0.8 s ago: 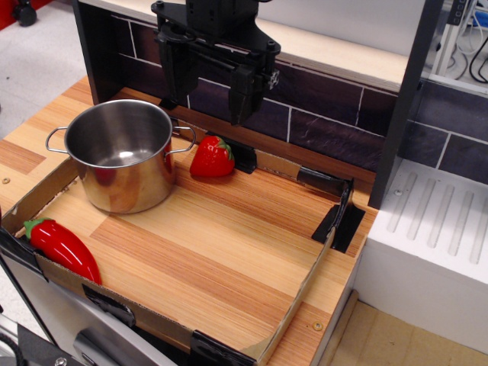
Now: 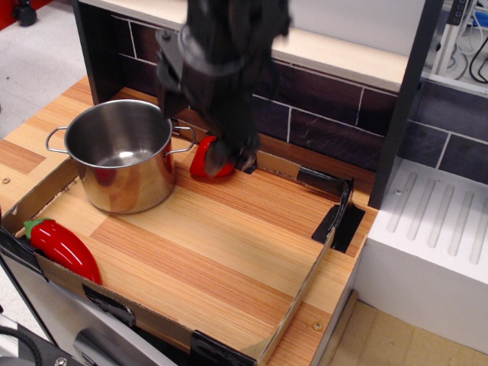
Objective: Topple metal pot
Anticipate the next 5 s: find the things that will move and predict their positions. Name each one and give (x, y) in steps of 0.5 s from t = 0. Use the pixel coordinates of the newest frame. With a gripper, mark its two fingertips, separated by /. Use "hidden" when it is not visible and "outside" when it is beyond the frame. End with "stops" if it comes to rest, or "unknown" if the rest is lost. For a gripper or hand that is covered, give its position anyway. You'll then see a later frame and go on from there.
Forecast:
metal pot: (122, 156) (122, 156) (122, 156) (122, 156) (124, 153) (130, 145) (115, 134) (82, 126) (133, 163) (200, 204) (207, 201)
black robot gripper: (171, 118)/(215, 170) (171, 132)/(202, 181) (176, 126)/(212, 170) (164, 129)/(197, 172) (156, 134)/(183, 171) (156, 141)/(172, 163) (141, 144)/(149, 156) (113, 142)/(120, 153) (164, 158)/(168, 169) (231, 175)/(234, 184) (240, 163)/(243, 172)

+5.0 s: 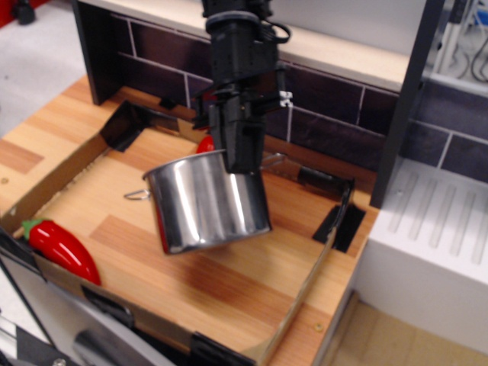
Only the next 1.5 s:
metal pot: (207, 201) (182, 197) (169, 192) (161, 193)
black robot gripper: (240, 163)/(243, 172) (233, 170)/(238, 179) (199, 158)/(222, 177) (179, 150)/(213, 178)

